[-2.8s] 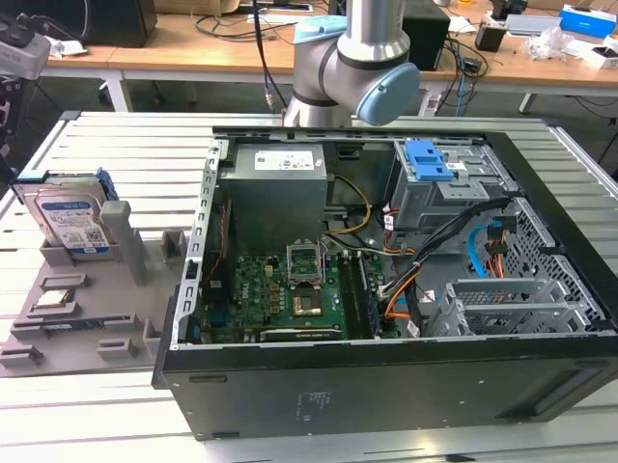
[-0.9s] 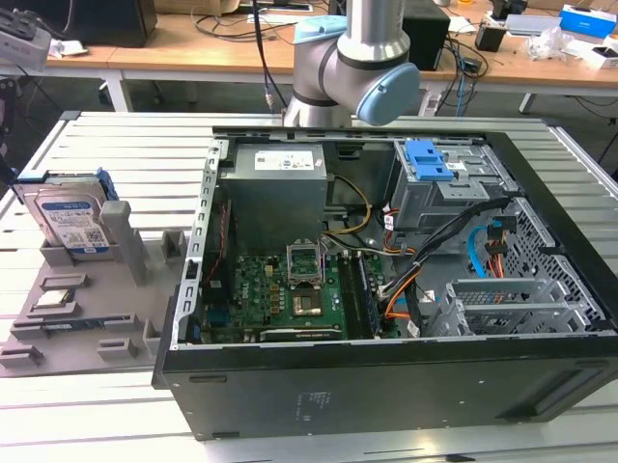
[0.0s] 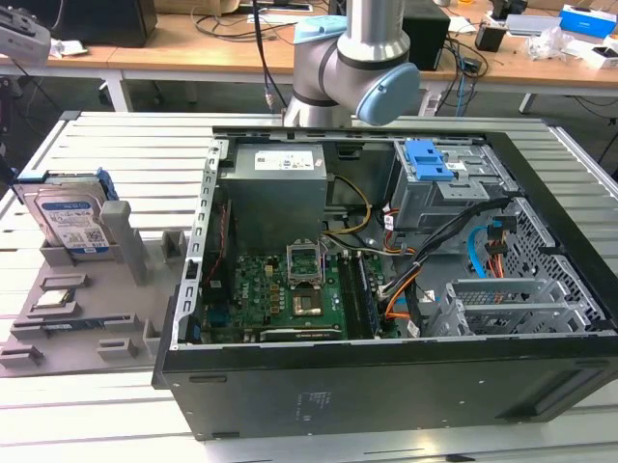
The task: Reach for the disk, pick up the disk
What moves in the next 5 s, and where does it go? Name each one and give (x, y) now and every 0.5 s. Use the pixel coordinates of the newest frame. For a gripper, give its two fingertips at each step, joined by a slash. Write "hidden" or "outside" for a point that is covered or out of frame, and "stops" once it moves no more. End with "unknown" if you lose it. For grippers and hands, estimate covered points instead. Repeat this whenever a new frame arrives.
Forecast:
black robot gripper: (12, 184)/(16, 179) (12, 184)/(16, 179) (11, 184)/(16, 178) (9, 183)/(15, 176) (5, 186)/(16, 167) (0, 191)/(18, 154) (0, 185)/(20, 151) (0, 179)/(21, 148) (4, 179)/(25, 149) (11, 182)/(32, 153) (18, 186)/(39, 158)

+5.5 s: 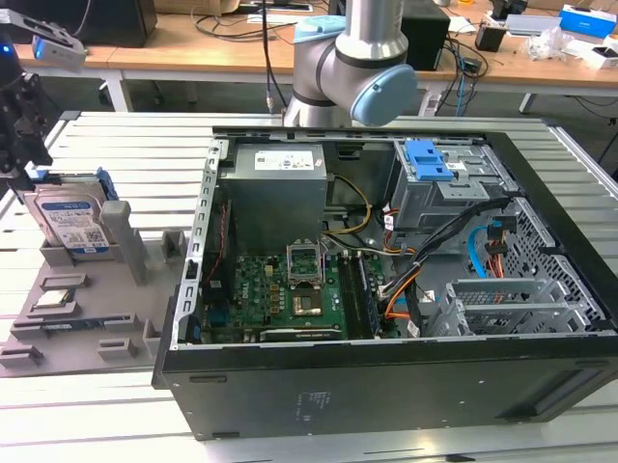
black robot gripper: (25, 189)/(45, 162) (34, 194)/(52, 167) (39, 198)/(56, 171) (41, 200)/(58, 173) (43, 203)/(59, 176) (45, 205)/(60, 178) (45, 207)/(61, 180) (46, 208)/(61, 181) (48, 210)/(62, 183) (50, 214)/(64, 187) (51, 216)/(66, 189)

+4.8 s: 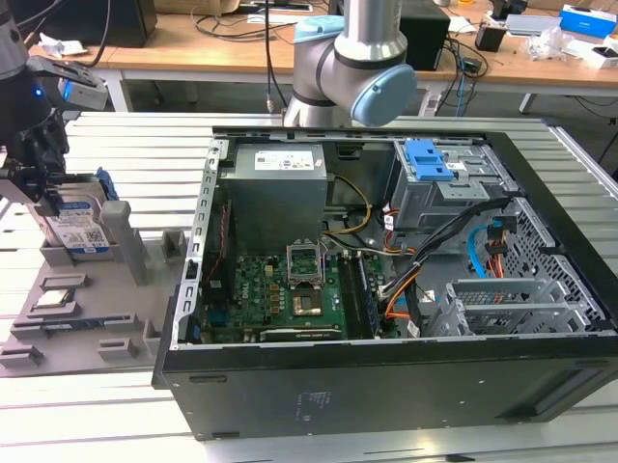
hard disk in blue caddy: (73, 216) (73, 216) (73, 216) (73, 215) (73, 215) (73, 215) (73, 214) (72, 210) (69, 204) (66, 196) (63, 189)
black robot gripper: (51, 216)/(66, 189) (51, 216)/(66, 189) (52, 216)/(65, 190) (52, 215)/(65, 192) (53, 214)/(64, 193) (54, 213)/(63, 195) (55, 212)/(63, 197) (52, 208)/(60, 192) (48, 201)/(56, 185) (43, 192)/(51, 176) (39, 184)/(47, 168)

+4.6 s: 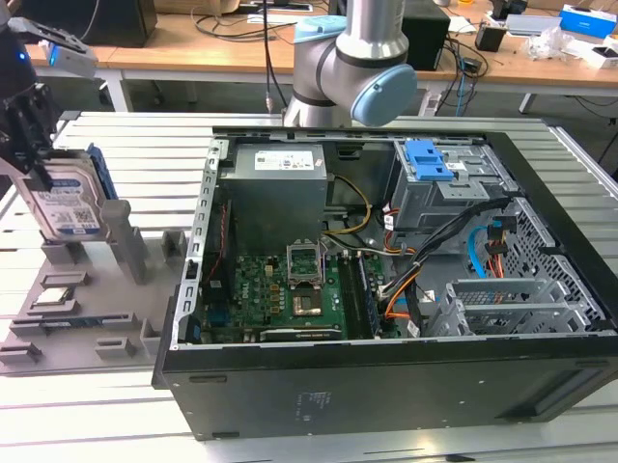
hard disk in blue caddy: (66, 195) (63, 188) (59, 181) (56, 174) (53, 166) (50, 158) (47, 150) (44, 140) (39, 131) (35, 121) (30, 110)
black robot gripper: (43, 190)/(50, 175) (38, 182)/(46, 167) (33, 174)/(42, 159) (28, 166)/(37, 151) (23, 158)/(33, 142) (18, 149)/(28, 133) (13, 140)/(23, 124) (7, 129)/(17, 114) (1, 120)/(13, 104) (0, 108)/(7, 93) (0, 95)/(2, 80)

